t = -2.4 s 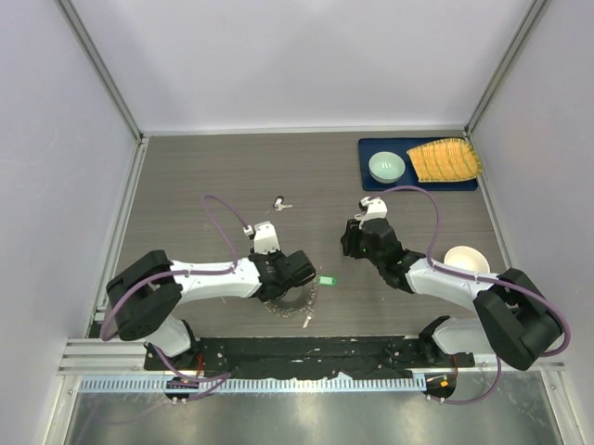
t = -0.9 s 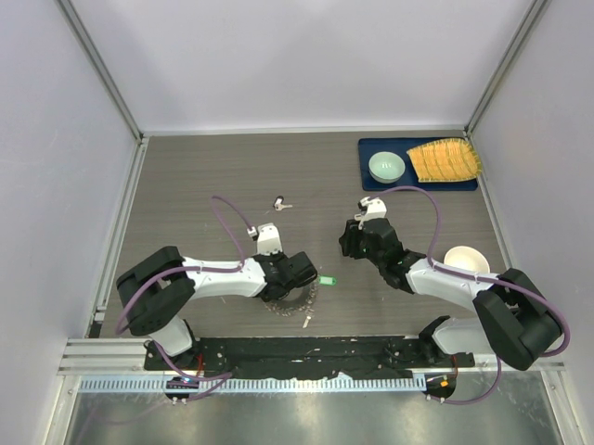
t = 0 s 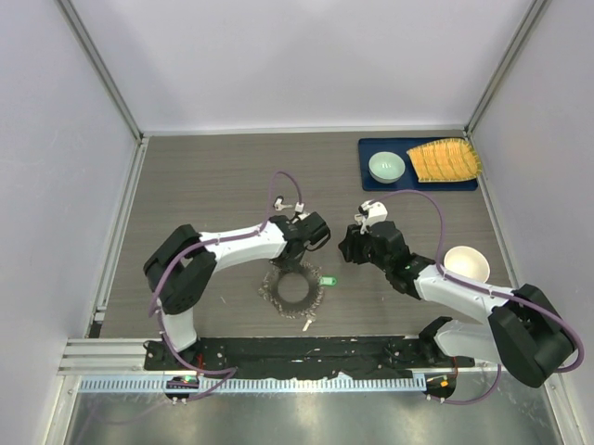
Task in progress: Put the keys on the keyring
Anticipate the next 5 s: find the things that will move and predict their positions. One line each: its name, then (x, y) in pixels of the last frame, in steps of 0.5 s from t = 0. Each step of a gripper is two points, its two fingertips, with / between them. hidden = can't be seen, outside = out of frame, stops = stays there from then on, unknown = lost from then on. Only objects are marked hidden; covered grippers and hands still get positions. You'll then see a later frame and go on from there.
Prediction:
metal keyring disc with green tag: (292, 288) (293, 288) (293, 287) (293, 287) (293, 287) (293, 287) (293, 286) (293, 281) (287, 265) (280, 266) (280, 264)
robot's left gripper: (281, 265)/(281, 265) (280, 260)/(290, 265) (283, 258)/(290, 261) (284, 259)/(289, 261) (282, 262)/(286, 264) (282, 262)/(285, 264) (283, 261)/(283, 261) (281, 254)/(281, 254) (278, 247)/(278, 247) stops
robot's right gripper: (341, 246)/(352, 243) (341, 246)/(353, 243) (343, 250)/(354, 247) (342, 250)/(354, 247) (342, 250)/(354, 247) (343, 251)/(354, 248) (342, 251)/(353, 248) (347, 244)/(359, 241) (354, 222)/(369, 219) (363, 214)/(377, 212) (362, 217)/(370, 217)

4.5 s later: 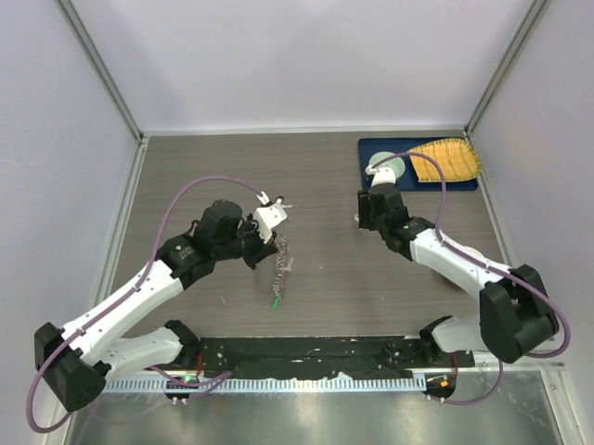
metal keyring disc with green tag: (280, 266) (280, 264) (284, 265) (283, 265) (282, 269) (287, 280) (290, 283) (292, 283) stops
key with blue tag: (361, 221) (361, 221) (362, 223) (361, 223) (355, 217) (333, 226) (313, 254) (303, 269) stops
robot's left gripper: (277, 249)/(277, 249) (276, 251)/(276, 251) (276, 249)/(276, 249) (276, 249)/(276, 249) (275, 251)/(276, 252) (282, 264)/(282, 265) (287, 273)/(287, 273) (288, 270)/(288, 270) stops
robot's right gripper: (363, 214)/(377, 212) (362, 217)/(371, 217) (362, 208)/(369, 210) (363, 212)/(366, 212) (361, 212)/(361, 212) (335, 212)/(335, 212) (309, 252)/(309, 252) (302, 263)/(302, 263) (298, 266)/(298, 266) stops

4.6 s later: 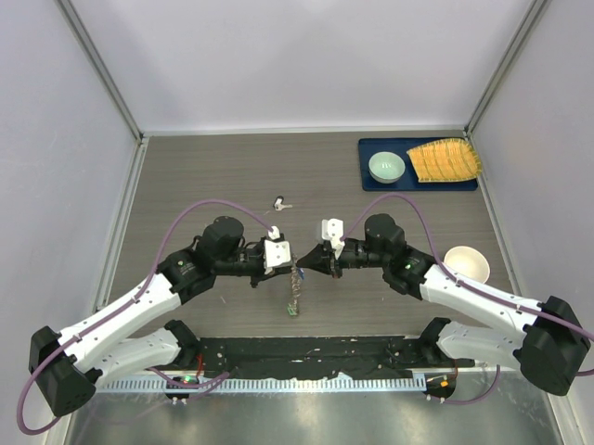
metal keyring disc with green tag: (295, 286) (295, 285) (295, 284) (295, 284) (295, 282) (295, 284) (296, 284) (296, 285) (299, 291) (303, 302) (303, 303)
key with blue tag: (301, 271) (301, 271) (301, 271) (301, 271) (301, 271) (302, 271) (302, 272) (302, 274) (304, 275) (310, 270) (333, 254)
robot's left gripper: (292, 270)/(292, 270) (292, 269)/(292, 269) (292, 269)/(292, 269) (292, 268)/(292, 269) (292, 268)/(292, 268) (293, 269)/(293, 269) (293, 270)/(293, 270) (295, 272)/(295, 272) (297, 271)/(298, 271) (297, 261)/(298, 264) (300, 272)/(312, 286)
robot's right gripper: (297, 263)/(297, 263) (297, 265)/(297, 265) (298, 265)/(298, 265) (299, 265)/(299, 265) (299, 265)/(299, 265) (300, 264)/(300, 264) (299, 265)/(299, 265) (298, 267)/(298, 267) (300, 268)/(300, 268) (304, 266)/(304, 266) (336, 246)/(336, 246)

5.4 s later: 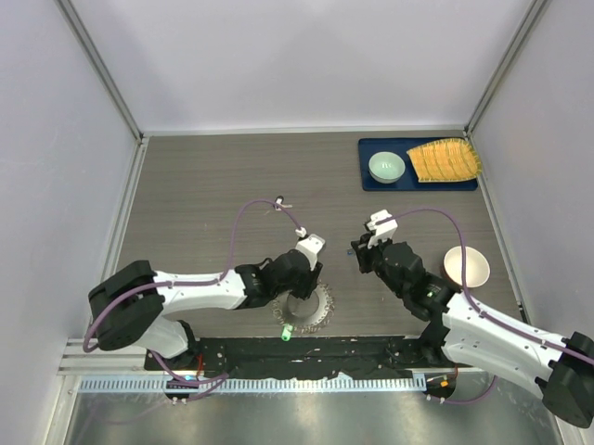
metal keyring disc with green tag: (303, 305) (303, 305) (303, 305) (303, 305) (304, 305) (301, 302) (295, 298) (290, 297) stops
key with blue tag: (351, 251) (353, 251) (352, 252) (352, 252) (351, 253) (351, 254) (354, 253) (363, 252) (368, 251) (367, 252) (364, 253)
robot's left gripper: (306, 277)/(316, 283) (319, 280)/(328, 287) (318, 294)/(325, 303) (322, 301)/(328, 310) (326, 302)/(331, 308) (329, 305)/(329, 305) (318, 284)/(318, 284) (315, 290)/(315, 291) (319, 285)/(324, 294) (308, 289)/(313, 294) (316, 283)/(320, 288)
robot's right gripper: (353, 242)/(353, 242) (355, 242)/(355, 242) (356, 242)/(356, 242) (355, 243)/(355, 243) (354, 245)/(354, 245) (354, 245)/(354, 245) (353, 246)/(353, 246) (362, 245)/(362, 245) (373, 242)/(373, 242) (372, 243)/(372, 243) (368, 245)/(368, 245)

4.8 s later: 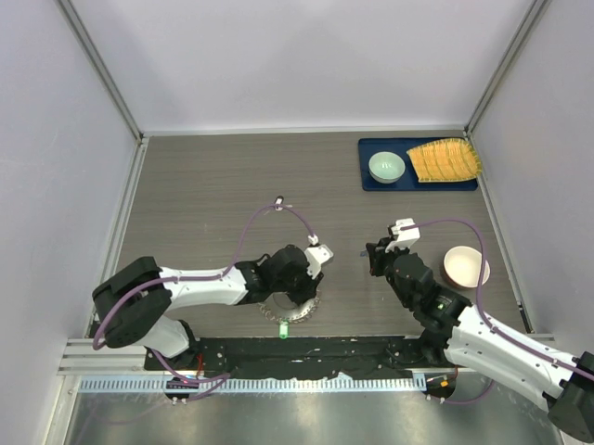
metal keyring disc with green tag: (290, 296) (290, 296) (290, 296) (290, 296) (290, 292) (284, 291) (279, 289) stops
key with blue tag: (365, 253) (363, 253) (361, 254) (361, 255) (358, 258) (357, 260) (355, 262) stops
robot's left gripper: (311, 288)/(315, 293) (315, 286)/(320, 291) (313, 290)/(317, 294) (315, 291)/(319, 295) (313, 279)/(313, 279) (305, 268)/(305, 268) (303, 276)/(303, 276) (298, 284)/(299, 285) (296, 274)/(305, 282) (286, 282)/(291, 288) (298, 274)/(302, 280)
robot's right gripper: (369, 245)/(369, 245) (367, 244)/(367, 244) (366, 245)/(366, 245) (365, 246)/(365, 246) (362, 248)/(362, 248) (359, 253)/(359, 253) (358, 254)/(358, 254) stops

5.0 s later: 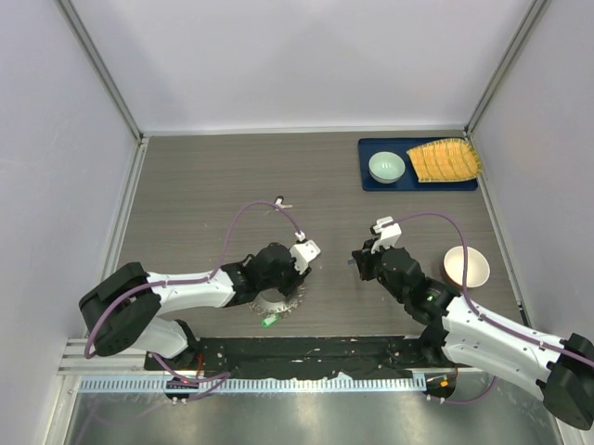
metal keyring disc with green tag: (277, 290) (277, 290) (277, 290) (279, 291) (281, 291) (281, 294) (283, 298) stops
key with blue tag: (352, 261) (351, 262) (351, 262) (349, 264) (346, 266) (338, 274) (326, 284) (317, 291) stops
robot's left gripper: (298, 273)/(303, 280) (296, 273)/(302, 279) (296, 277)/(301, 282) (297, 276)/(302, 279) (303, 275)/(304, 276) (303, 279)/(303, 279) (303, 288)/(303, 288) (307, 293)/(307, 293) stops
robot's right gripper: (354, 253)/(354, 253) (354, 253)/(354, 253) (354, 253)/(354, 253) (354, 253)/(354, 253) (353, 254)/(353, 254) (342, 264)/(342, 264) (322, 282)/(322, 282) (317, 286)/(317, 286) stops

